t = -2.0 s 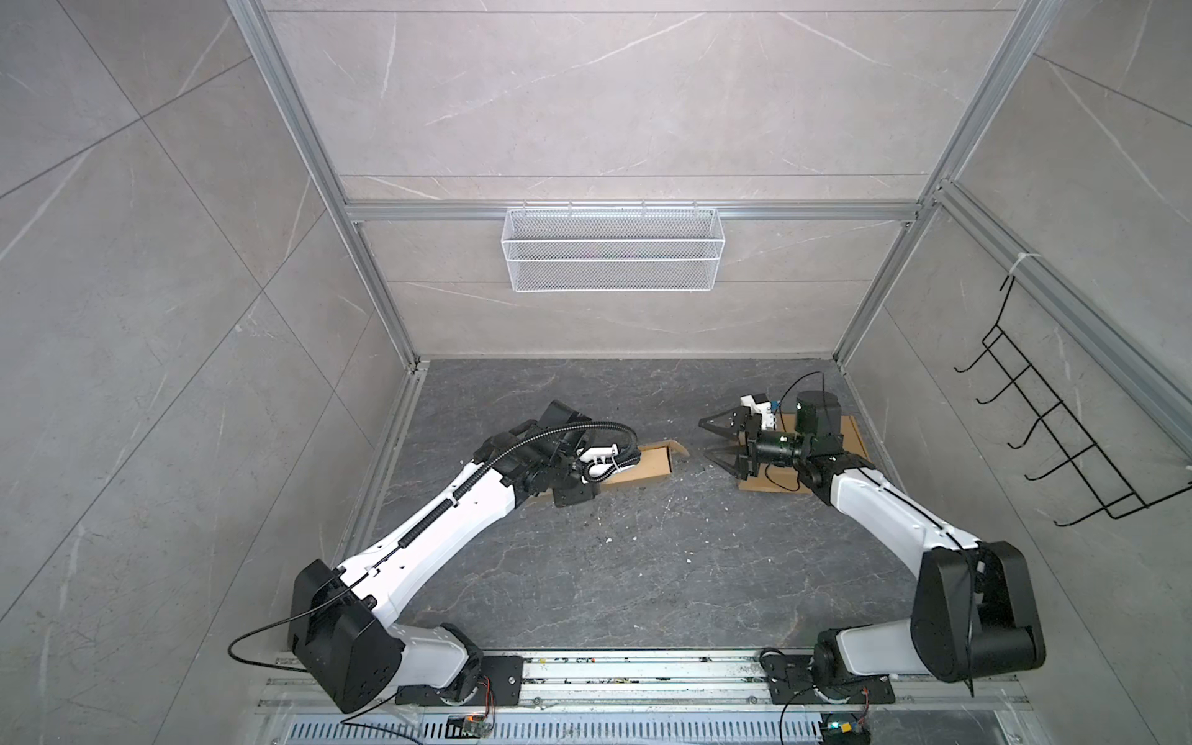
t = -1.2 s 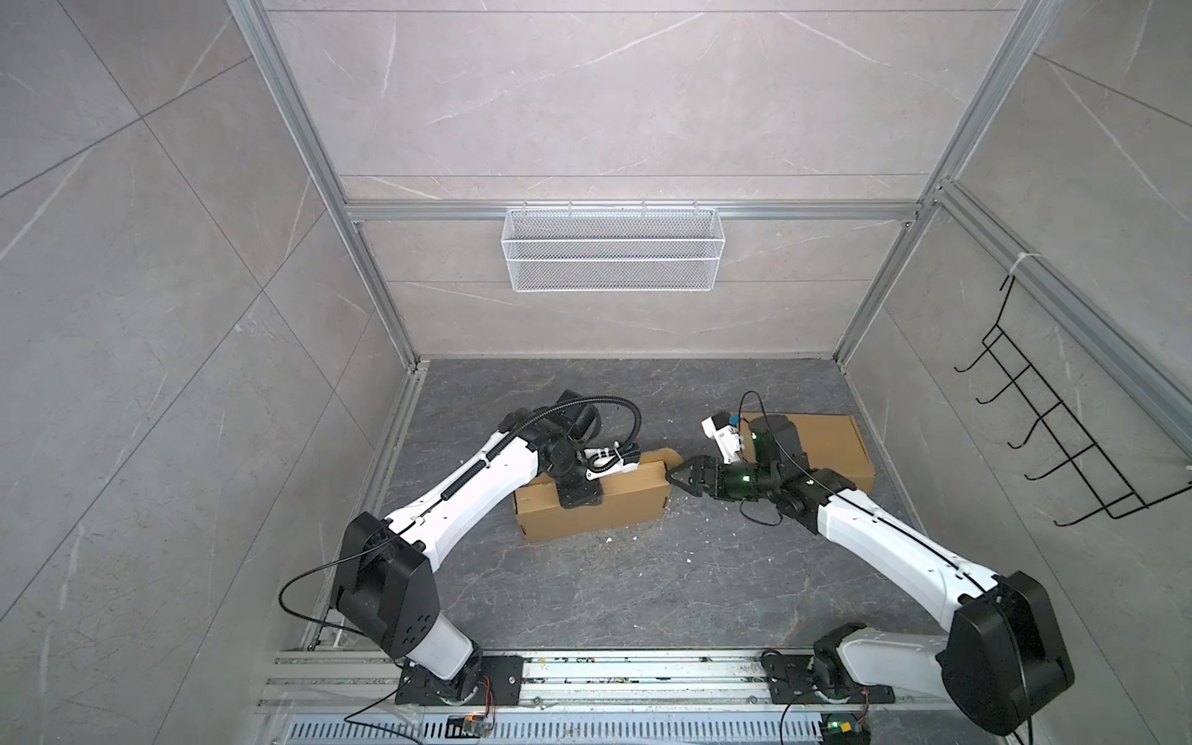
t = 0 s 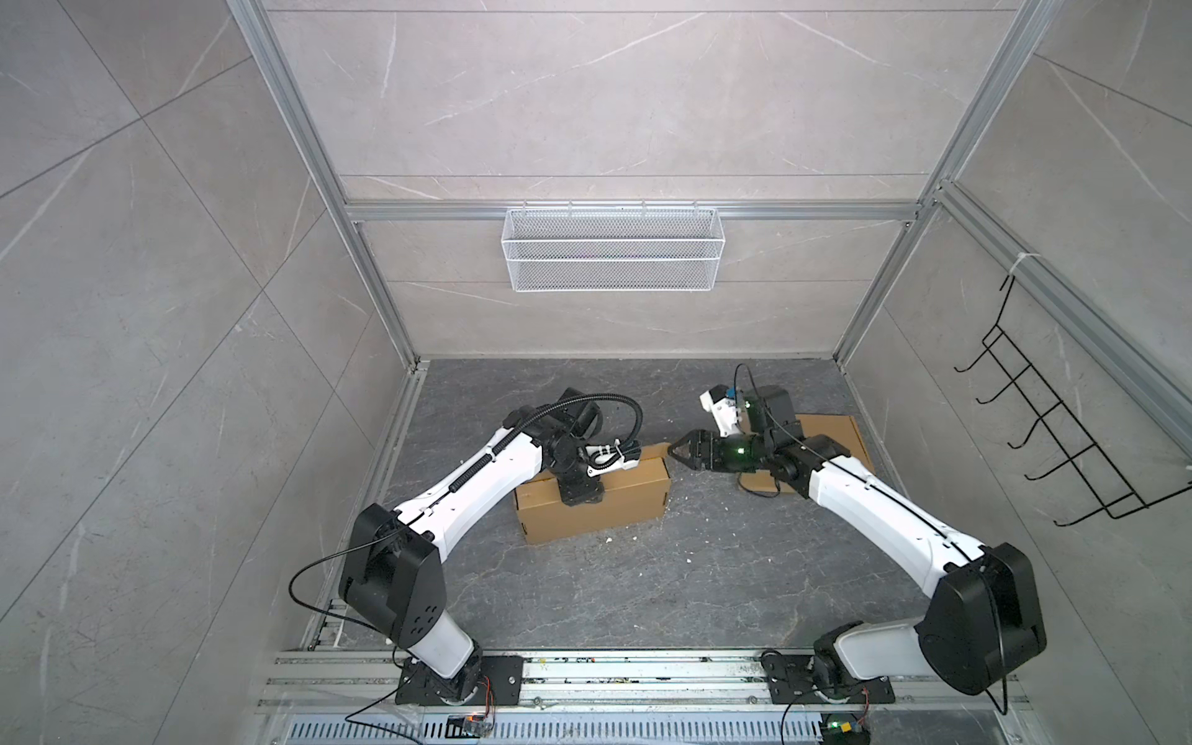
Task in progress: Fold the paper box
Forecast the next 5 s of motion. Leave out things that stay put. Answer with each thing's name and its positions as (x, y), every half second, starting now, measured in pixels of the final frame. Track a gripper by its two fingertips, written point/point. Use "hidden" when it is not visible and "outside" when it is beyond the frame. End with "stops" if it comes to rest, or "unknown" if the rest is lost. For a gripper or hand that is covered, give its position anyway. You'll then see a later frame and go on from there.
left gripper: (583, 503)/(579, 482) (583, 503)/(579, 482) (583, 503)/(579, 482) (583, 503)/(579, 482) (583, 503)/(579, 482) (583, 503)/(579, 482) (583, 503)/(579, 482) (581, 501)/(575, 477) (549, 493)/(547, 477) (518, 484)/(518, 477) (520, 486)/(520, 478)

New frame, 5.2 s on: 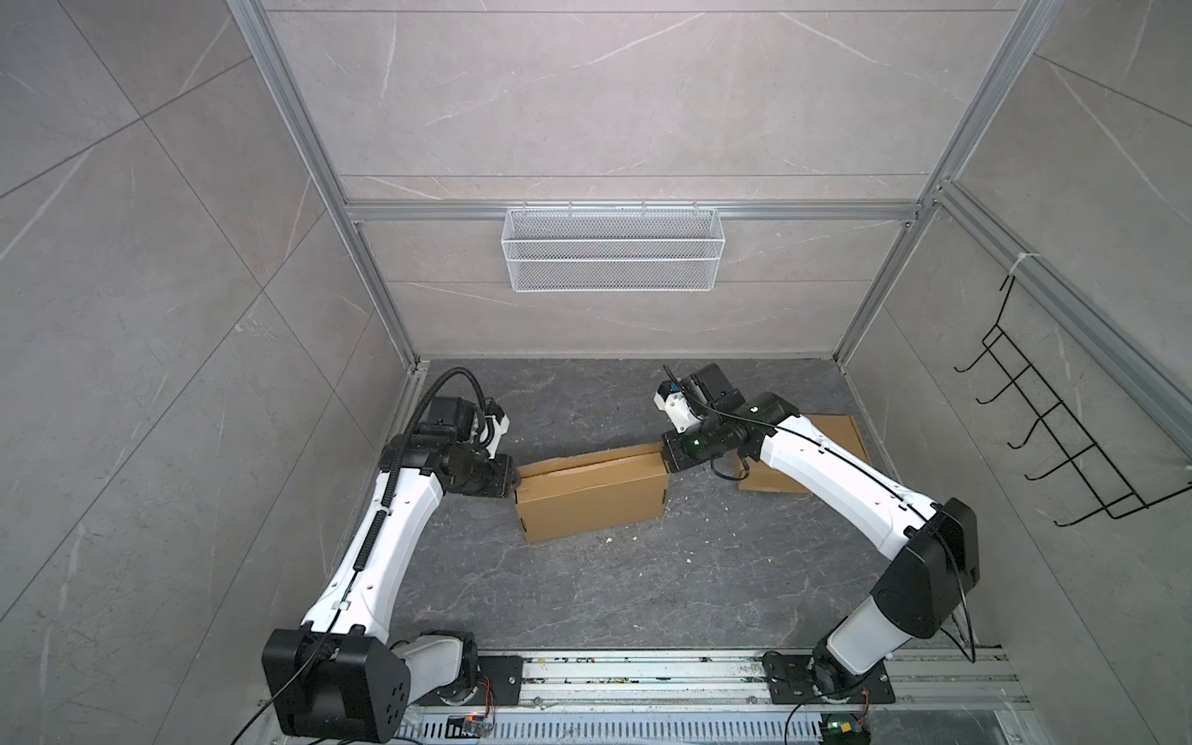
right gripper: (665, 462)/(663, 456) (664, 462)/(662, 456) (663, 462)/(661, 456) (662, 460)/(660, 454) (661, 458)/(659, 453) (659, 456)/(658, 451) (657, 450)/(656, 444) (656, 443)/(654, 438) (638, 461)/(637, 451) (620, 478)/(620, 464) (602, 495)/(603, 477)

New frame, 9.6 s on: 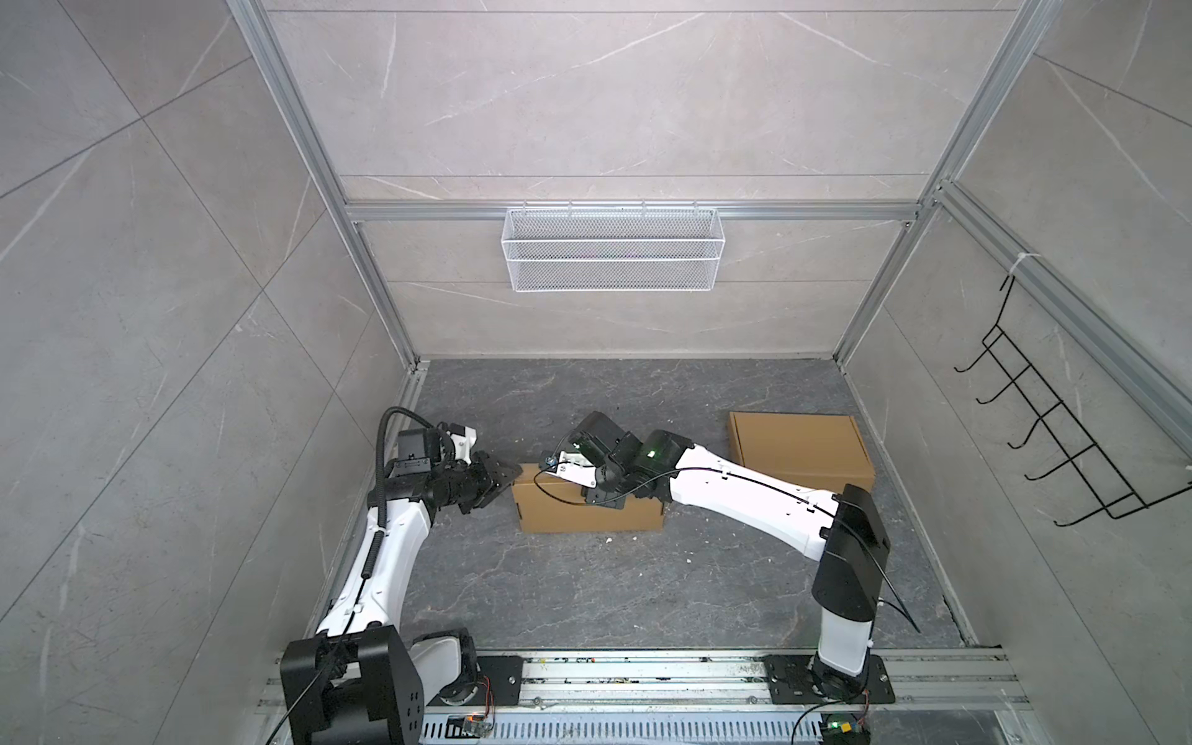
right gripper: (602, 508)/(603, 490) (602, 508)/(603, 490) (600, 510)/(602, 491) (600, 510)/(602, 492) (600, 510)/(602, 492) (599, 510)/(603, 490) (598, 508)/(605, 485) (596, 507)/(607, 481) (660, 455)/(660, 446) (665, 457)/(663, 451) (660, 466)/(658, 460)

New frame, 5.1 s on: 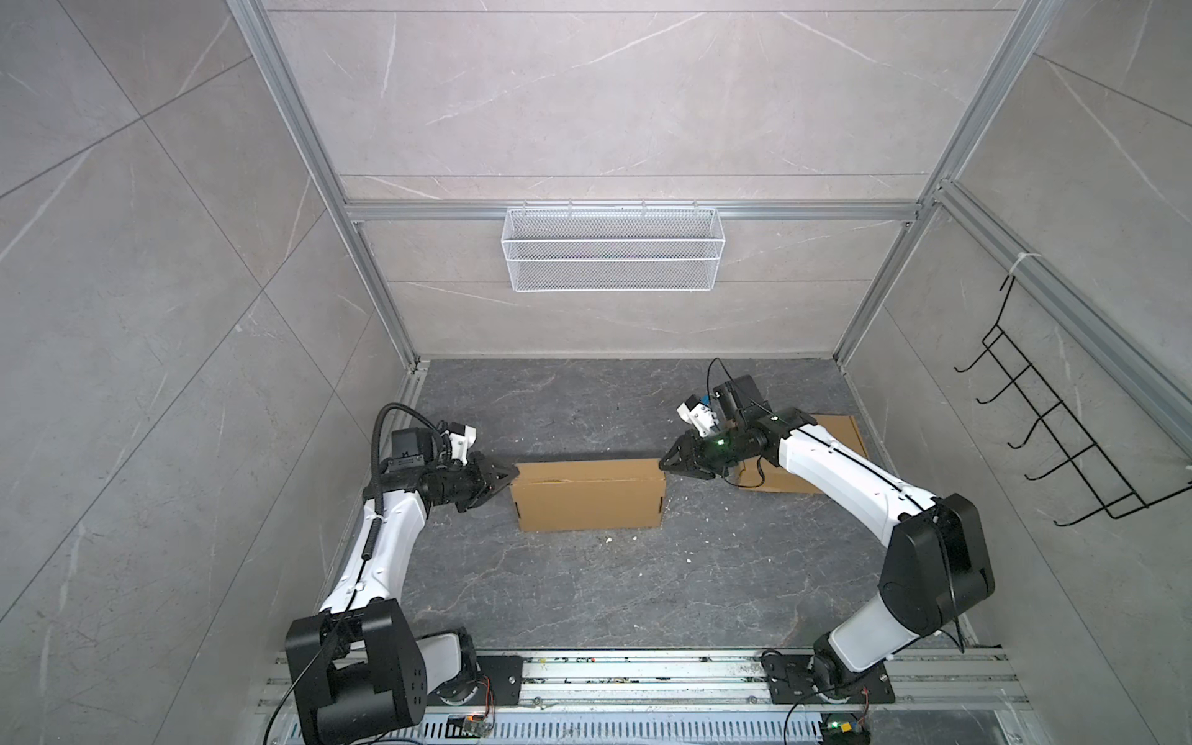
brown cardboard box: (589, 494) (589, 494) (592, 482) (596, 455) (605, 479) (609, 501) (611, 501) (612, 465) (616, 455) stops
left gripper: (520, 473)/(518, 467) (520, 475)/(518, 469) (526, 457)/(524, 452) (534, 435)/(532, 430) (548, 479)/(546, 473) (553, 494)/(551, 488) (566, 508)/(564, 503) (571, 470)/(569, 464) (576, 457)/(574, 452) (549, 476)/(546, 449) (496, 495)/(489, 471)
right gripper: (659, 467)/(658, 462) (654, 469)/(653, 464) (654, 455)/(653, 449) (657, 435)/(657, 429) (665, 477)/(663, 471) (665, 492)/(663, 486) (659, 497)/(659, 492) (655, 460)/(655, 454) (655, 450)/(655, 444) (709, 452)/(706, 427) (758, 467)/(762, 441)

